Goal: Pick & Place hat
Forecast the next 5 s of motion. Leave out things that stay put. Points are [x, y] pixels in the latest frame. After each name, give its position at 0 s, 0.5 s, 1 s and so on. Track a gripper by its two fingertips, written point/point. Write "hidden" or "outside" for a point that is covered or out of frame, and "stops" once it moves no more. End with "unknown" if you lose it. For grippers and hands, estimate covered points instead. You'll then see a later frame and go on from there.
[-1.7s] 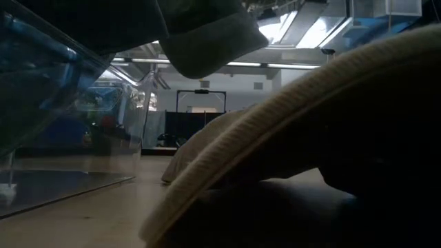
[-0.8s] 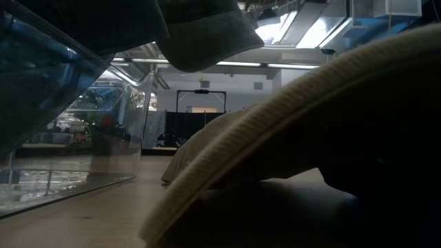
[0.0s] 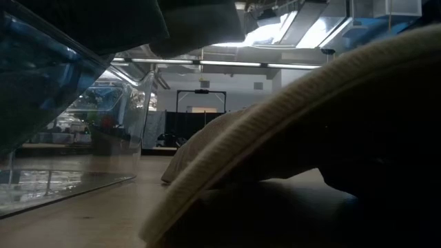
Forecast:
gray-green baseball cap: [197, 18] hidden hidden hidden [27, 32] [38, 58] [38, 72] stops
right gripper: outside outside outside outside outside outside outside outside outside [338, 115]/[399, 115] [338, 138]/[389, 138]

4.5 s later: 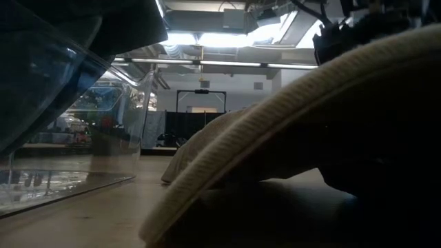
tan baseball cap: [303, 131] [303, 131] [296, 139] [295, 140] [301, 105] [274, 60] [250, 28] [230, 25] [210, 22] [211, 22] [213, 20]
right gripper: [338, 114]/[400, 114] [338, 136]/[390, 136] [335, 135]/[353, 135] [324, 93]/[335, 93] [311, 31]/[322, 31] outside outside outside outside outside outside

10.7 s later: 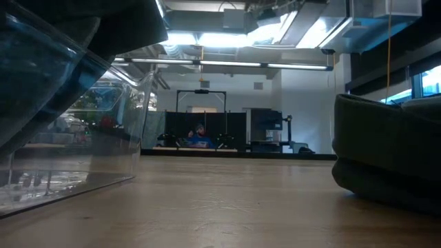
dark green hat: [391, 153] [391, 153] [391, 153] [392, 147] [376, 101] [300, 12] hidden hidden hidden hidden hidden
right gripper: outside [356, 92]/[367, 88] [357, 117]/[369, 112] [363, 144]/[376, 140] [380, 110]/[393, 107] outside outside outside outside outside outside

